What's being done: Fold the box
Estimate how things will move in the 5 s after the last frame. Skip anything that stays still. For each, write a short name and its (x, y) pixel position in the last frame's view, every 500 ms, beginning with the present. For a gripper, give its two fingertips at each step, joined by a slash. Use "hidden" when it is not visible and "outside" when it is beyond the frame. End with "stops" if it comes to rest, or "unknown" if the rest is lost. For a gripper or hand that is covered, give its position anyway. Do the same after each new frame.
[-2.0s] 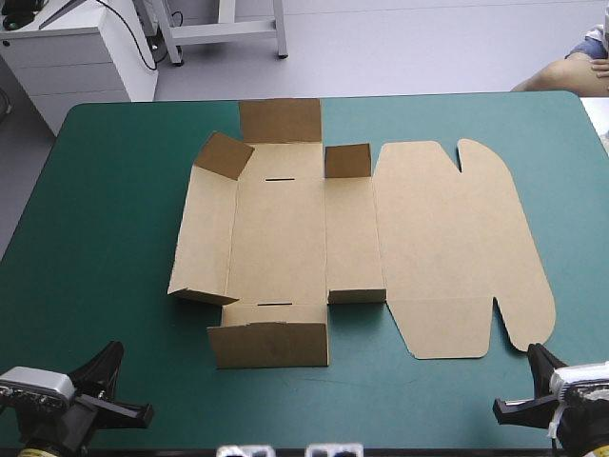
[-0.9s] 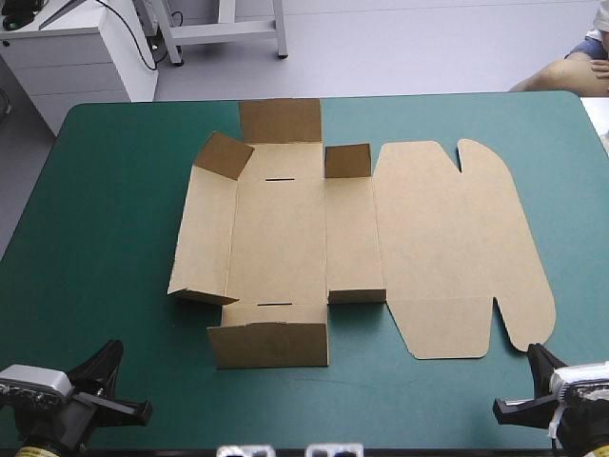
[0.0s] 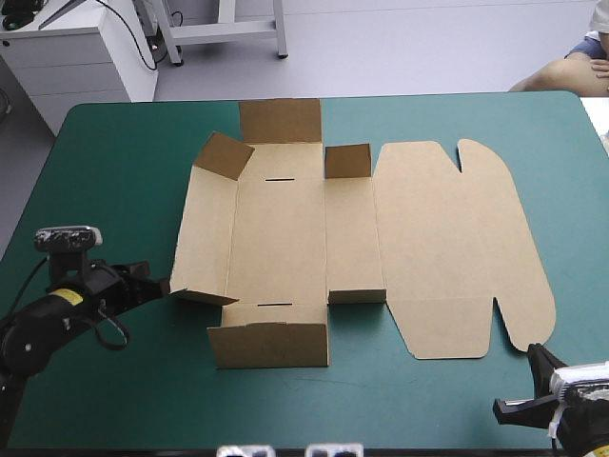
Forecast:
brown cardboard box: (357, 240) (357, 240) (357, 240) (357, 240) (358, 240) (360, 239) (351, 256) (332, 286) (321, 291) (313, 288) (311, 287)
left gripper: (147, 268)/(168, 287) (165, 247)/(176, 251) (163, 246)/(169, 243) (176, 261)/(187, 253) (192, 270)/(207, 260) (201, 260)/(209, 255) (201, 248)/(207, 249) (195, 236)/(200, 243) (214, 207)/(219, 215) (242, 174)/(245, 181) (259, 154)/(261, 161)

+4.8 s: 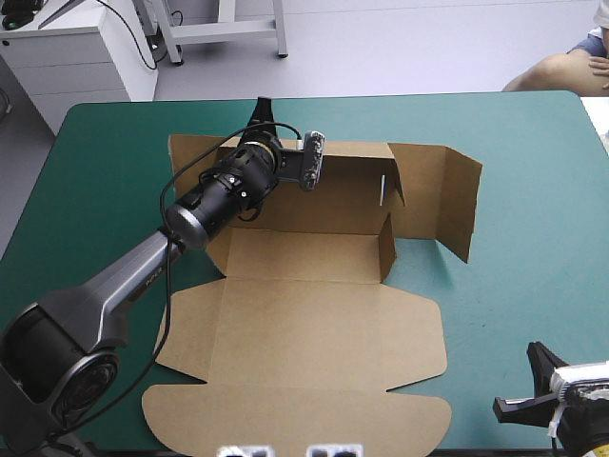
left gripper: (259, 152)/(261, 160) (260, 156)/(261, 164) (260, 162)/(261, 169) (259, 168)/(259, 176) stops
right gripper: (534, 346)/(496, 409) (534, 346)/(496, 409) (534, 346)/(496, 409) (531, 311)/(495, 360) (499, 220)/(473, 240) (448, 146)/(437, 150) (430, 164)/(421, 169) (430, 197)/(422, 200) (428, 235)/(422, 248) (427, 239)/(421, 252) (419, 247)/(413, 254)

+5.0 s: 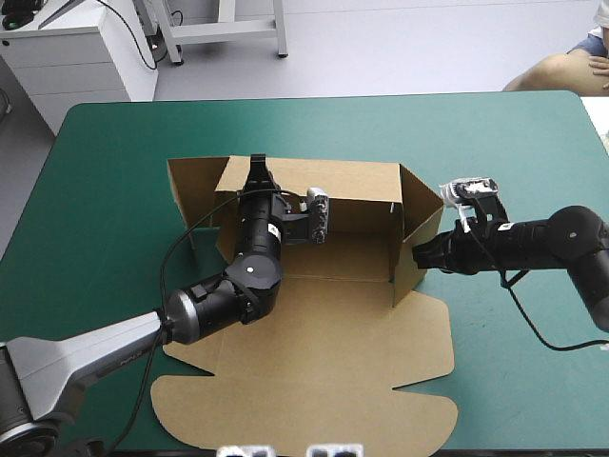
brown cardboard box: (307, 293) (310, 293) (308, 293) (307, 293) (305, 294) (305, 294) (306, 293) (306, 292) (309, 291) (316, 295) (326, 295)
left gripper: (259, 170)/(259, 178) (259, 170)/(259, 178) (259, 170)/(259, 178) (259, 170)/(259, 178) (258, 170)/(258, 178) (258, 170)/(258, 178) (260, 170)/(260, 178) (261, 170)/(261, 178) (261, 170)/(261, 178) (265, 166)/(266, 190) (284, 170)/(280, 212)
right gripper: (419, 248)/(413, 255) (456, 153)/(442, 170) (443, 177)/(431, 189) (429, 204)/(420, 210) (417, 227)/(407, 236) (406, 244)/(396, 256) (395, 249)/(389, 256) (368, 251)/(372, 277) (380, 238)/(367, 261) (394, 240)/(371, 254) (393, 228)/(372, 241)

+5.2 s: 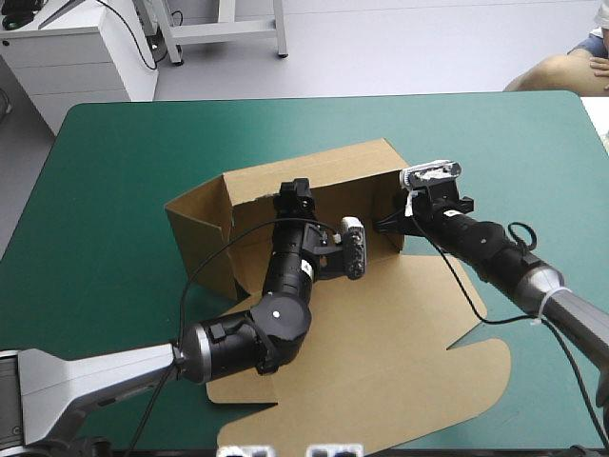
brown cardboard box: (331, 289) (330, 284) (331, 285) (332, 287) (333, 287) (359, 287) (357, 299) (355, 306) (354, 294) stops
left gripper: (299, 181)/(288, 221) (285, 211)/(282, 245) (225, 217)/(237, 263) (164, 224)/(192, 281) (91, 198)/(104, 224) (99, 207)/(109, 223) (109, 205)/(120, 221) (118, 204)/(130, 219) (120, 205)/(132, 220) stops
right gripper: (393, 214)/(375, 227) (392, 192)/(377, 199) (393, 194)/(379, 201) (393, 196)/(381, 203) (393, 196)/(381, 202) (407, 177)/(396, 182) (411, 194)/(400, 198) (411, 203)/(400, 207) (399, 182)/(387, 185) (395, 176)/(379, 176) (397, 191)/(380, 182)

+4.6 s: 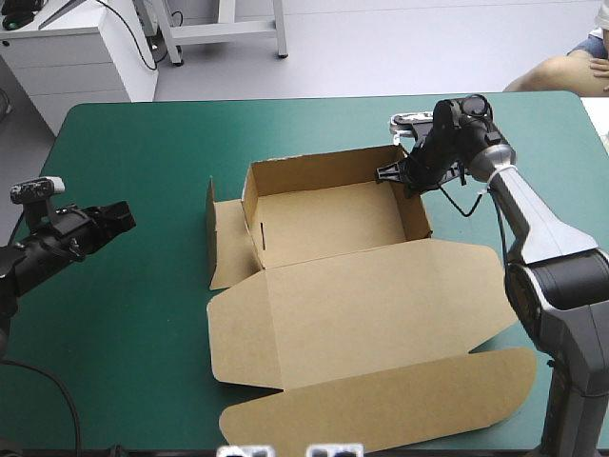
brown cardboard box: (355, 292) (355, 293) (355, 293) (346, 276) (330, 247) (334, 240) (342, 240) (351, 239) (354, 246) (357, 254) (359, 261)
left gripper: (125, 207)/(134, 223) (123, 206)/(134, 222) (122, 206)/(133, 222) (119, 205)/(131, 219) (116, 205)/(128, 216) (138, 203)/(148, 212) (167, 201)/(173, 207) (196, 198)/(198, 203) (210, 197)/(213, 198) (220, 196)/(227, 194) (228, 194)/(238, 191)
right gripper: (395, 176)/(378, 175) (398, 194)/(381, 184) (401, 213)/(384, 193) (402, 213)/(389, 189) (404, 201)/(397, 173) (406, 188)/(398, 169) (408, 175)/(398, 166) (410, 161)/(397, 164) (405, 164)/(391, 169) (398, 170)/(384, 175) (393, 174)/(379, 180)

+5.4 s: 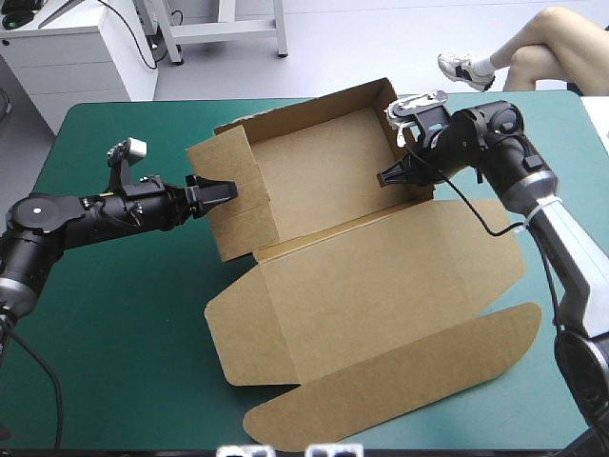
brown cardboard box: (358, 261) (350, 262) (344, 262) (345, 261) (346, 255) (338, 244) (332, 234) (339, 232) (346, 231) (345, 230) (354, 237)
left gripper: (226, 191)/(237, 189) (221, 182)/(238, 195) (223, 173)/(240, 183) (195, 169)/(205, 177) (173, 178)/(183, 184) (142, 183)/(150, 189) (117, 186)/(123, 192) (161, 178)/(167, 180) (205, 170)/(210, 168) (216, 162)/(220, 159) (221, 163)/(230, 156)
right gripper: (393, 174)/(379, 180) (388, 173)/(374, 179) (382, 175)/(367, 181) (382, 174)/(368, 180) (384, 169)/(370, 174) (387, 157)/(372, 164) (390, 146)/(375, 153) (384, 145)/(369, 151) (378, 143)/(364, 149) (381, 145)/(367, 151) (383, 149)/(369, 155)

